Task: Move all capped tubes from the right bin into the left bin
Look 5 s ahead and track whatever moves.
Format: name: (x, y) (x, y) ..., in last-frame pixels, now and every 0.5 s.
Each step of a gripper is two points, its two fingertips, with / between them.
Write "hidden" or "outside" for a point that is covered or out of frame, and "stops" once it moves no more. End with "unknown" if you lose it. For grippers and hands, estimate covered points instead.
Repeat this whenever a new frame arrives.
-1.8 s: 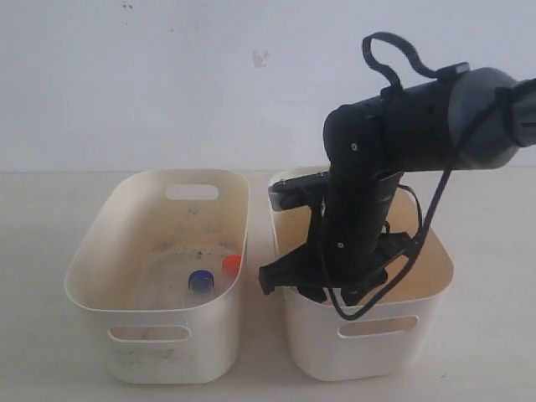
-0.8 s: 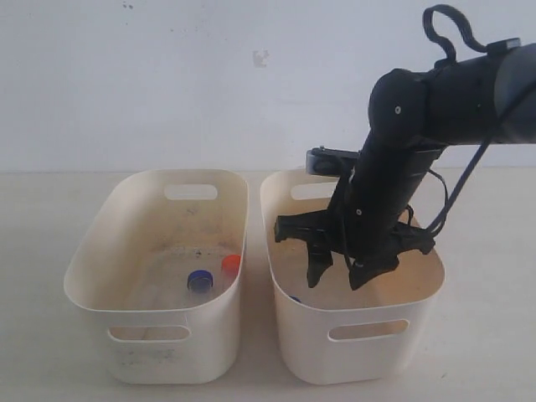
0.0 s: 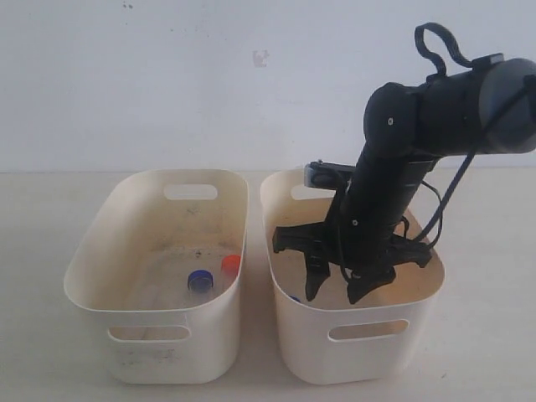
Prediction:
cream plastic bin: (349, 277) (358, 278) (360, 278) (360, 278) (363, 279) (366, 282) (367, 285) (367, 285) (358, 272) (359, 271) (364, 273)
robot's right gripper: (296, 285)/(337, 288) (311, 287)/(354, 291) (315, 295)/(361, 297) (311, 306)/(367, 305) (321, 332)/(379, 329) (325, 345)/(383, 342) (320, 365)/(377, 363) (340, 375)/(360, 374) (331, 341)/(331, 341) (317, 290)/(318, 290) (308, 305)/(369, 302)

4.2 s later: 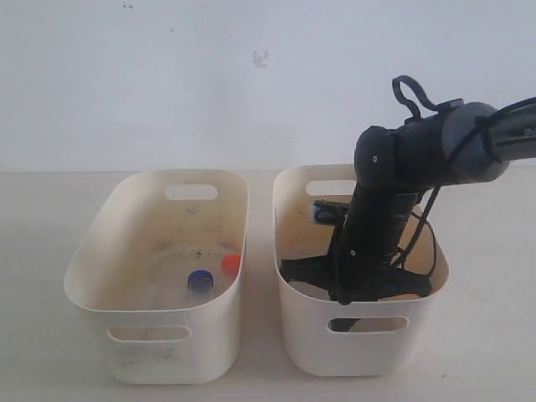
clear tube with blue cap: hidden hidden hidden hidden hidden (295, 300) (290, 297) (285, 295) (277, 294) (272, 295) (267, 293)
cream plastic bin: (356, 271) (361, 272) (366, 273) (366, 273) (359, 272) (351, 271) (343, 271) (336, 272) (328, 271) (320, 273) (311, 276)
cream plastic bin with black markings: (161, 276) (161, 276) (161, 276) (161, 276) (161, 276) (161, 276) (161, 276) (161, 276) (160, 276) (152, 277) (145, 277)
clear tube with blue cap: (199, 293) (199, 293) (199, 293) (199, 293) (199, 293) (199, 293) (199, 293) (199, 293) (198, 293) (191, 294) (185, 294)
clear tube with orange cap: (230, 276) (230, 276) (230, 276) (230, 276) (230, 276) (230, 276) (230, 276) (230, 276) (230, 276) (224, 277) (218, 278)
robot's right gripper: (324, 320)/(325, 320) (312, 294)/(333, 295) (316, 322)/(378, 317) (318, 343)/(380, 337) (342, 336)/(347, 335) (297, 277)/(327, 281) (278, 262)/(322, 269) (269, 250)/(312, 258) (264, 255)/(305, 266) (254, 265)/(295, 273) (251, 268)/(292, 276)

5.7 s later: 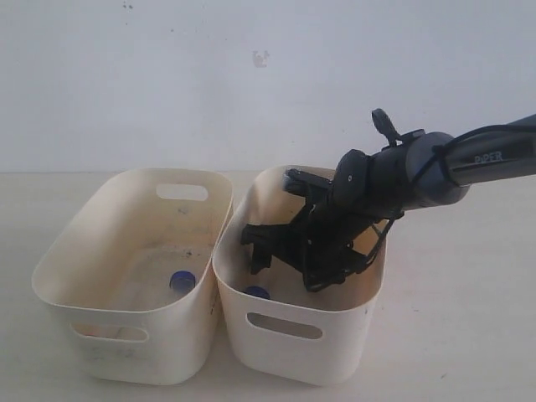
clear tube with blue cap: (262, 289) (296, 288) (313, 291) (330, 257) (332, 181) (194, 156) (156, 203) (151, 287) (143, 298) stops
cream plastic bin: (301, 276) (301, 276) (319, 278) (332, 282) stops
robot's right gripper: (246, 272)/(297, 281) (266, 279)/(295, 283) (287, 277)/(309, 279) (297, 237)/(322, 238) (298, 154)/(325, 161) (152, 122)/(185, 131) (99, 155)/(157, 168) (126, 173)/(143, 175) (209, 191)/(210, 191) (272, 268)/(272, 268) (410, 209)/(410, 209)

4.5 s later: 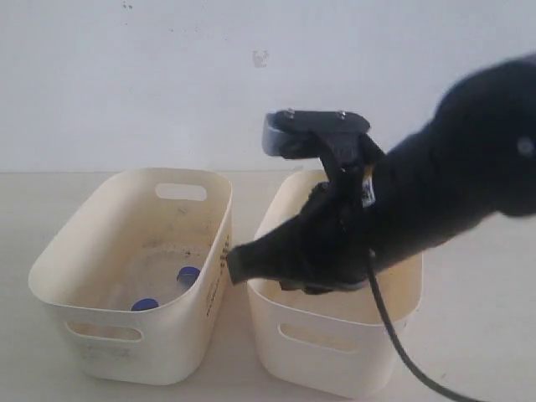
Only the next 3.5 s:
robot's right gripper: (272, 268)/(272, 268) (410, 209)/(410, 209) outside outside outside stops

